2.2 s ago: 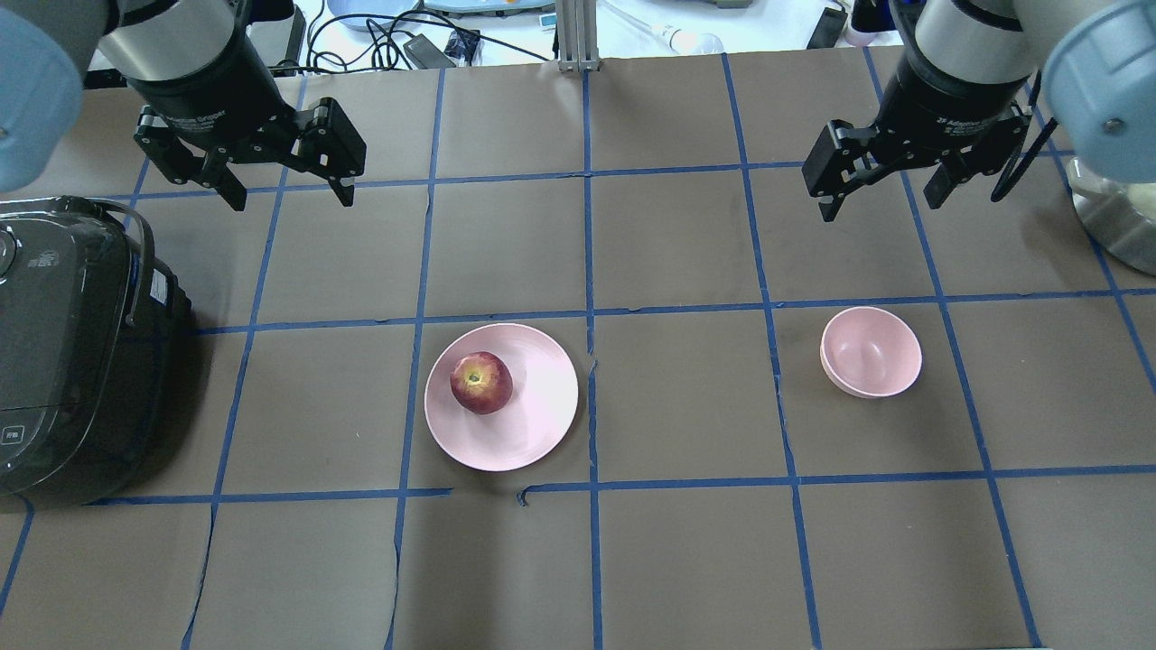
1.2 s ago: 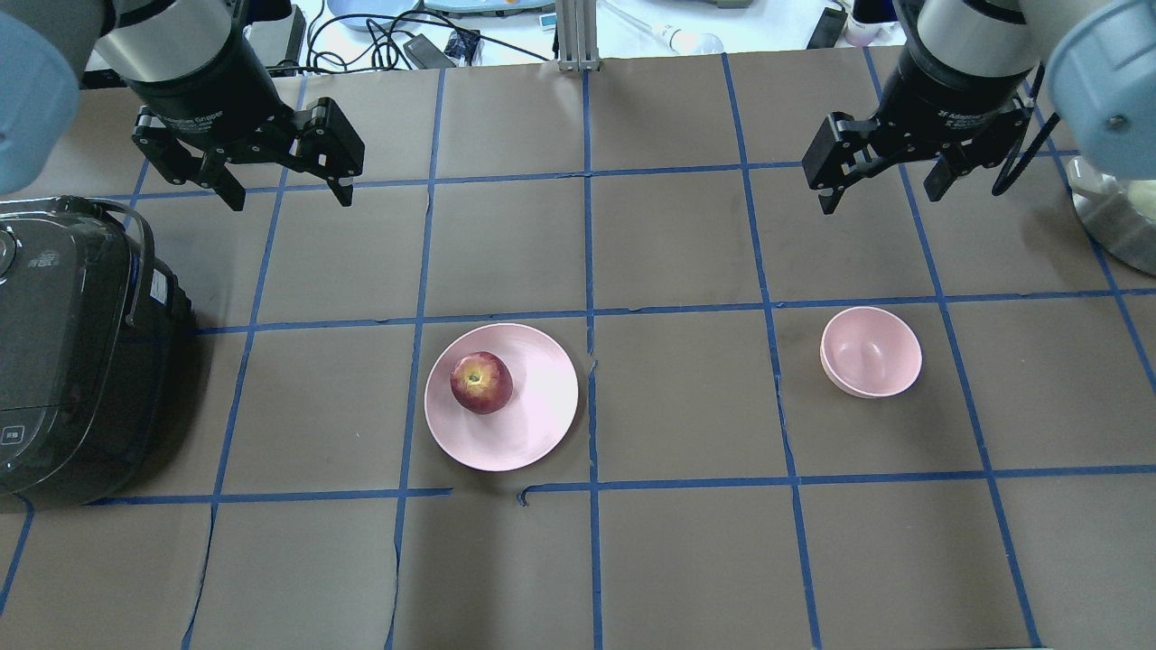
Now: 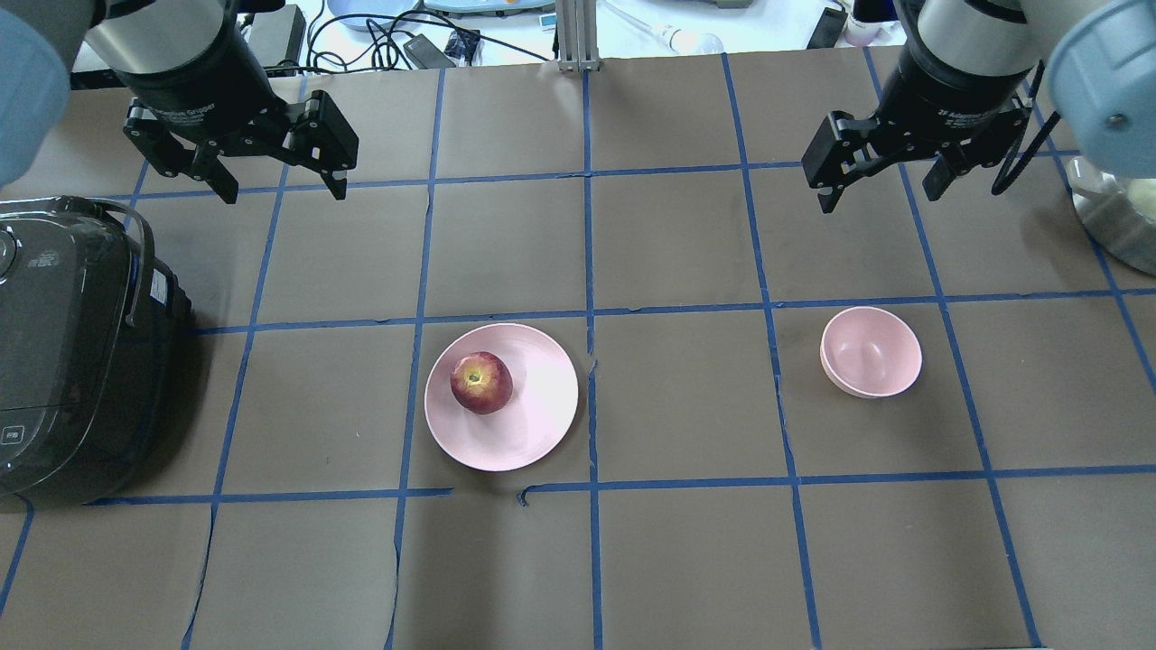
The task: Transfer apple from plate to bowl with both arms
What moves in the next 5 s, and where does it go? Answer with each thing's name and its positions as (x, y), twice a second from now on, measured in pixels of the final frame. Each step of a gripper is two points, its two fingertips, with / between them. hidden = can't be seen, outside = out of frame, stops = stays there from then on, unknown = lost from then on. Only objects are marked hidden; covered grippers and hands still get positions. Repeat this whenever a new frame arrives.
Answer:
red apple: (480, 383) (480, 383) (480, 383) (480, 383) (480, 383) (480, 383) (482, 383) (484, 374) (488, 361) (491, 348) (515, 319)
small pink bowl: (871, 352) (871, 352) (871, 352) (871, 352) (871, 352) (871, 352) (871, 352) (867, 348) (861, 341) (855, 335) (791, 339)
robot's left gripper: (239, 195)/(339, 190) (249, 190)/(347, 185) (350, 225)/(437, 219) (429, 298)/(505, 294) (444, 349)/(514, 347) (454, 366)/(521, 366) (454, 373)/(520, 372) (458, 381)/(517, 378) (462, 377)/(517, 374) (465, 338)/(521, 330) (477, 295)/(535, 281)
robot's right gripper: (827, 202)/(922, 192) (827, 200)/(922, 189) (828, 197)/(924, 186) (854, 191)/(948, 180) (944, 206)/(1029, 202) (922, 263)/(993, 262) (876, 308)/(940, 309) (860, 336)/(917, 339) (868, 348)/(903, 350) (886, 339)/(888, 340) (824, 319)/(827, 320)

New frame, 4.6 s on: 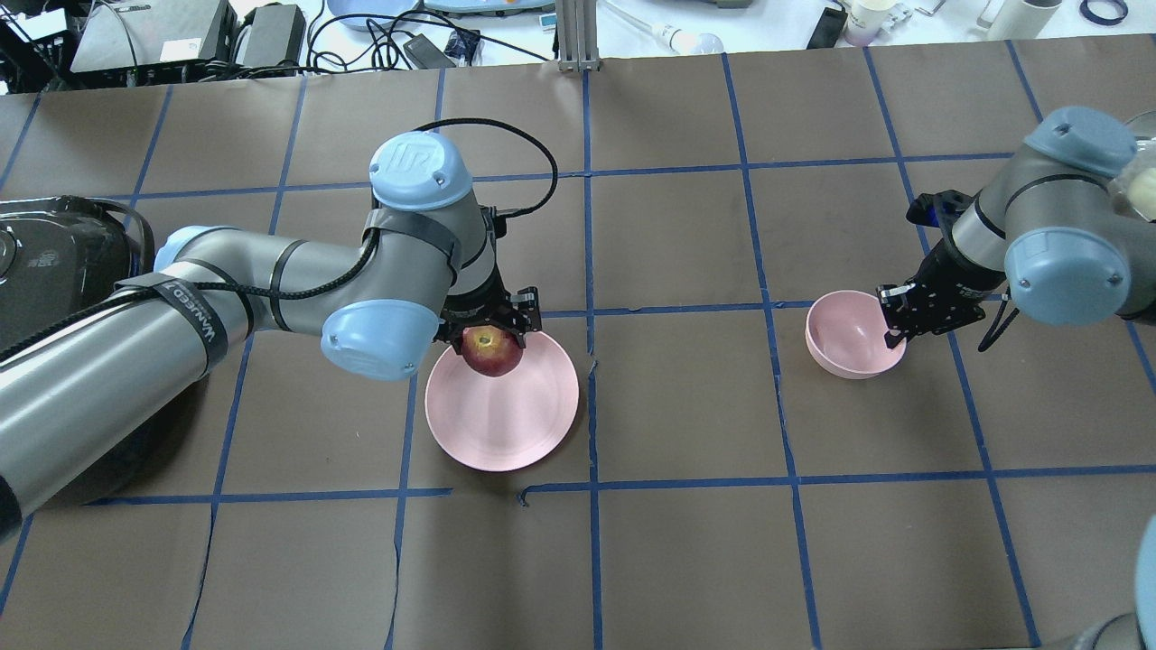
red apple: (491, 347) (518, 316) (544, 284) (591, 296) (644, 318) (696, 340) (702, 352) stops
small pink bowl: (854, 334) (783, 340) (712, 345) (697, 349) stops
robot's left gripper: (465, 333)/(522, 325) (479, 292)/(537, 277) (519, 284)/(576, 265) (542, 291)/(598, 270) (602, 327)/(655, 301) (668, 350)/(716, 318) (675, 358)/(721, 327) (668, 351)/(727, 314) (626, 321)/(699, 291) (571, 341)/(662, 318) (402, 290)/(499, 287)
robot's right gripper: (885, 335)/(888, 335) (813, 321)/(816, 322) (737, 359)/(739, 360) (727, 349)/(747, 354) (755, 279)/(824, 292) (857, 220)/(937, 234) (889, 203)/(976, 217) (894, 192)/(982, 206) (869, 173)/(963, 182) (821, 177)/(920, 179) (813, 177)/(916, 176)

